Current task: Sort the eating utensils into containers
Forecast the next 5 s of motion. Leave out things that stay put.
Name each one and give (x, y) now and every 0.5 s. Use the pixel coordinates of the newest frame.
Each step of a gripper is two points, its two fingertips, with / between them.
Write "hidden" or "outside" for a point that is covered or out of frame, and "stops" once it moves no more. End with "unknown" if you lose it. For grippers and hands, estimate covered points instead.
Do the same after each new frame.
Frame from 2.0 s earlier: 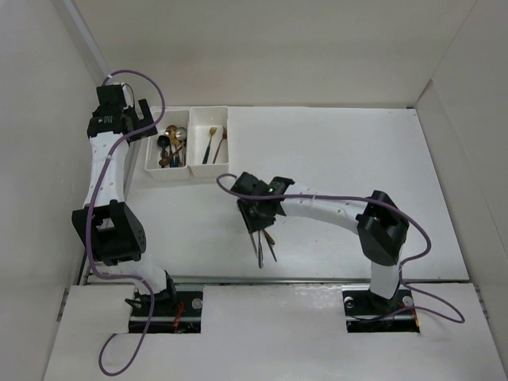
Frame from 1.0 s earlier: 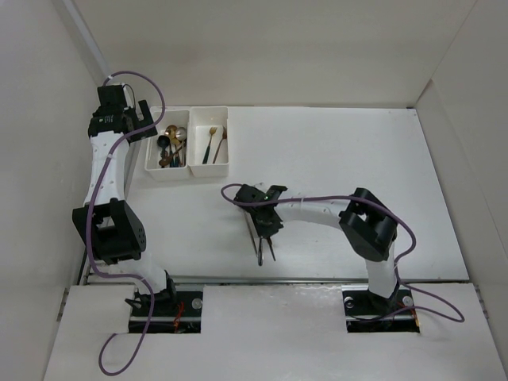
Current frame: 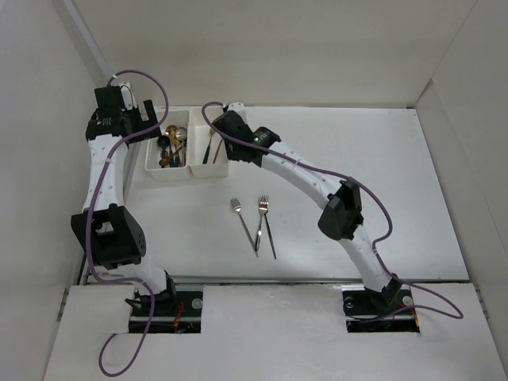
copper fork: hidden (204, 123) (208, 133) (211, 141) (211, 141) (211, 141) (211, 141) (211, 142) (214, 145) stops
slim silver fork: (245, 226) (245, 226) (245, 226) (245, 226) (243, 226) (233, 216) (216, 162) (211, 144) stops
robot's left gripper: (129, 138)/(159, 132) (166, 152)/(192, 150) (210, 189)/(234, 196) (223, 210)/(247, 219) (237, 218)/(242, 220) (241, 217)/(243, 218) (234, 118)/(236, 118) (208, 124)/(220, 126) (201, 113)/(229, 119) (242, 216)/(260, 235) (250, 223)/(261, 233)
robot's right gripper: (236, 149)/(237, 149) (199, 135)/(212, 134) (243, 127)/(261, 130) (314, 155)/(330, 165) (331, 156)/(347, 168) (343, 157)/(357, 169) (333, 158)/(348, 168) (306, 146)/(324, 153) (315, 147)/(335, 154) (321, 173)/(339, 181) (326, 179)/(342, 187)

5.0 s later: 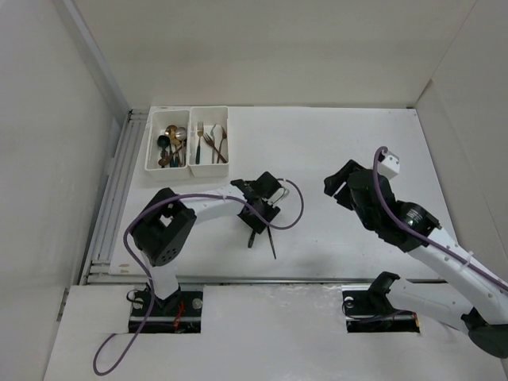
wide-handled silver fork: (259, 221) (253, 201) (232, 137) (213, 142) (217, 143) stops
black-handled fork: (268, 228) (266, 224) (265, 221) (265, 221) (265, 221) (265, 221) (264, 220) (255, 196) (218, 122) (210, 143) (210, 145)
robot's left gripper: (250, 223)/(260, 231) (248, 217)/(249, 218) (222, 113)/(224, 113) (203, 136)/(221, 136) (227, 134)/(255, 140) (252, 204)/(274, 217) (260, 221)/(266, 225) (266, 194)/(268, 194) (204, 101)/(206, 101) (198, 135)/(218, 136) (102, 109)/(138, 99)
robot's right gripper: (326, 179)/(343, 188) (327, 180)/(343, 189) (311, 173)/(330, 181) (295, 165)/(315, 171) (302, 164)/(322, 171) (349, 175)/(364, 191) (355, 181)/(369, 197) (348, 178)/(364, 193) (320, 151)/(342, 162) (311, 148)/(339, 160) (357, 135)/(385, 150)

